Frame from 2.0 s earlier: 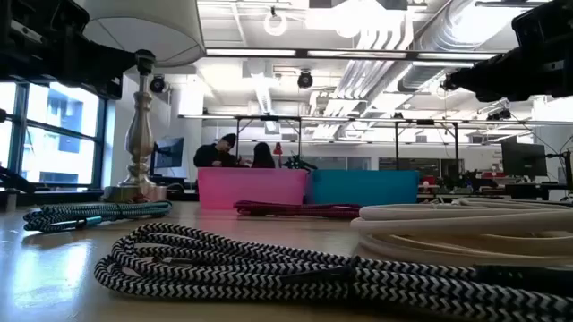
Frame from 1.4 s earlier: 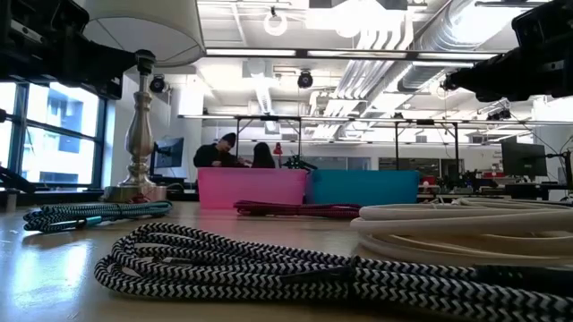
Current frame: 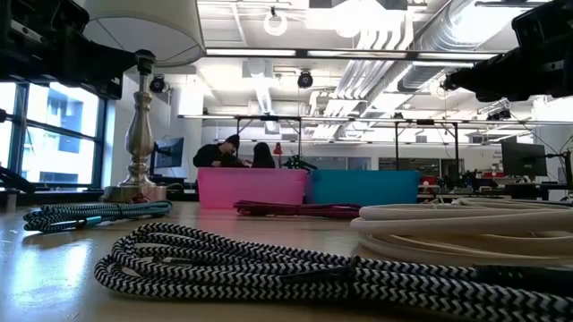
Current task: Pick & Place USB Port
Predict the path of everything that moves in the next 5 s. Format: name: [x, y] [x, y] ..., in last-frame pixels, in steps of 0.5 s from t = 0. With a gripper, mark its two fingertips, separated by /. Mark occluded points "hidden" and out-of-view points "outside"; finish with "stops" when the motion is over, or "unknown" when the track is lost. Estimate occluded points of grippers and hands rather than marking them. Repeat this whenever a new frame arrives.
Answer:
robot's left gripper: [134, 58]/[134, 58] [142, 63]/[142, 63] [149, 76]/[149, 76] [148, 84]/[148, 84] [148, 83]/[148, 83] [147, 85]/[147, 85] stops
robot's right gripper: [451, 77]/[451, 77] [450, 76]/[450, 76] [452, 75]/[452, 75] [450, 75]/[450, 75] [463, 56]/[463, 56] [466, 23]/[466, 23] [428, 48]/[428, 48] [417, 63]/[417, 63] [432, 105]/[430, 103] [441, 146]/[432, 141] [449, 174]/[437, 168]

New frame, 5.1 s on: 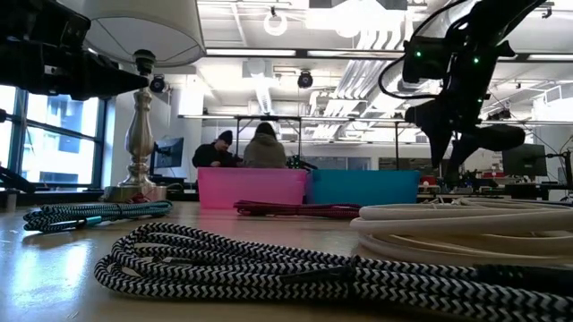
pink plastic bin: [252, 188] [252, 188] [252, 188] [252, 188] [252, 188] [252, 188] [249, 188] [235, 188] stops
teal plastic bin: [364, 191] [364, 191] [364, 191] [364, 191] [364, 191] [365, 190] [362, 190] [344, 191] stops
dark braided cable bundle: hidden hidden hidden hidden hidden hidden hidden [419, 183] [414, 126] [360, 80] [339, 111]
robot's right gripper: [445, 175]/[433, 169] [439, 190]/[428, 184] [443, 196]/[431, 191] [439, 197]/[428, 192] [435, 198]/[424, 193] [437, 206]/[426, 201] [434, 205]/[433, 204] [424, 184]/[424, 184] [426, 124]/[426, 124] [359, 90]/[359, 90] [342, 117]/[343, 115]

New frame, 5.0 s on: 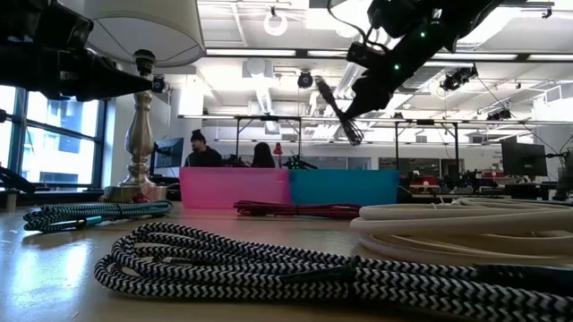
red braided cable bundle: [300, 209] [300, 209] [300, 209] [300, 209] [300, 209] [299, 209] [294, 200] [283, 161] hidden hidden hidden
robot's left gripper: [150, 86]/[150, 86] [150, 85]/[150, 85] [146, 67]/[146, 67] [148, 65]/[142, 65] [150, 62]/[144, 62] [149, 64]/[143, 65] [149, 64]/[143, 65] [149, 73]/[143, 74] [150, 74]/[145, 75] [149, 79]/[144, 81] [148, 81]/[143, 83]
robot's right gripper: [342, 117]/[343, 115] [337, 115]/[341, 110] [325, 87]/[321, 86] [335, 120]/[331, 120] [328, 182]/[326, 177] [335, 210]/[332, 205] [341, 213]/[340, 212] [330, 132]/[329, 131] [366, 125]/[367, 124] [359, 139]/[364, 137] [412, 150]/[414, 148]

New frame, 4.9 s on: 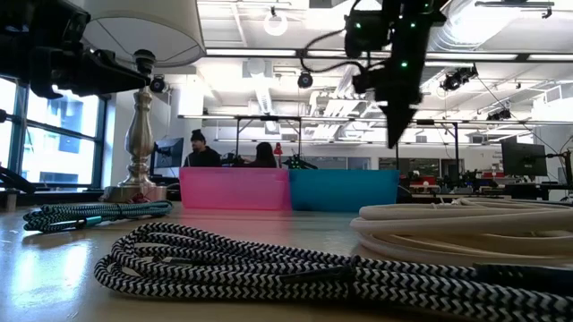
coiled white cable: [512, 209] [512, 209] [507, 208] [483, 200] [454, 163] [408, 46] [367, 18] [318, 4] [292, 1] [278, 1] [272, 2]
robot's left gripper: [148, 81]/[143, 83] [148, 83]/[142, 86] [148, 86]/[142, 89] [150, 79]/[146, 81] [153, 66]/[150, 65] [149, 51]/[143, 49] [153, 26]/[143, 22] outside outside outside outside
robot's right gripper: [392, 148]/[395, 146] [464, 148]/[462, 149] [529, 223]/[521, 221] [513, 228]/[512, 227] [453, 184]/[452, 183] [405, 51]/[404, 51] [365, 13]/[364, 14] outside outside outside outside

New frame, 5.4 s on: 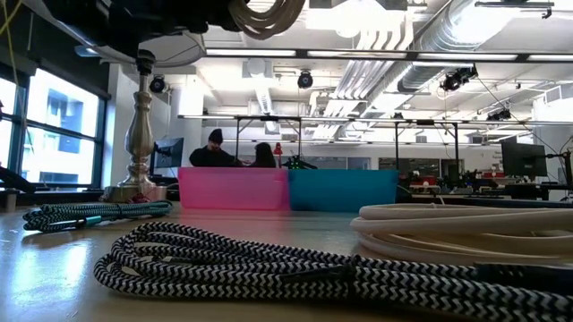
coiled white cable: [267, 4] [271, 16] [266, 59] [241, 109] [241, 145] [245, 166] hidden hidden hidden hidden hidden
robot's left gripper: outside outside [252, 51]/[252, 52] [227, 104]/[227, 105] [228, 140]/[228, 141] [232, 146]/[232, 150] [243, 74]/[243, 75] [208, 62]/[200, 59] [203, 63]/[194, 59] stops
robot's right gripper: outside outside [326, 38]/[327, 38] [335, 69]/[338, 66] [331, 68]/[334, 66] [333, 68]/[335, 69] [355, 78]/[355, 81] [424, 71]/[416, 88] [485, 158]/[465, 166] [479, 171]/[456, 181] [463, 177]/[440, 186]

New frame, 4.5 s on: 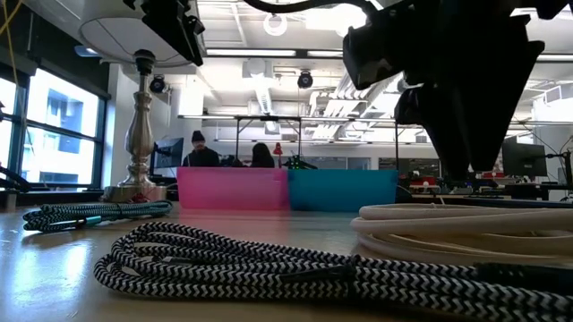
coiled white cable: [473, 237] [472, 237] [470, 238] [475, 219] [454, 165] [415, 98] [386, 43] [386, 43] [378, 34] [370, 35] [360, 38]
robot's left gripper: [200, 65]/[192, 61] [200, 65]/[192, 61] [200, 65]/[192, 61] [201, 66]/[192, 63] [199, 78]/[193, 76] [267, 70]/[258, 65] [292, 33]/[287, 30] [301, 50]/[292, 47] [323, 29]/[313, 20] [330, 40]/[321, 30] [334, 17]/[319, 1]
robot's right gripper: [479, 171]/[456, 181] [463, 177]/[440, 186] [478, 212]/[450, 222] [460, 239]/[454, 241] [423, 178]/[421, 179] [395, 40]/[395, 40] [395, 15]/[395, 13] [395, 18]/[395, 16] outside outside [370, 8]/[371, 5]

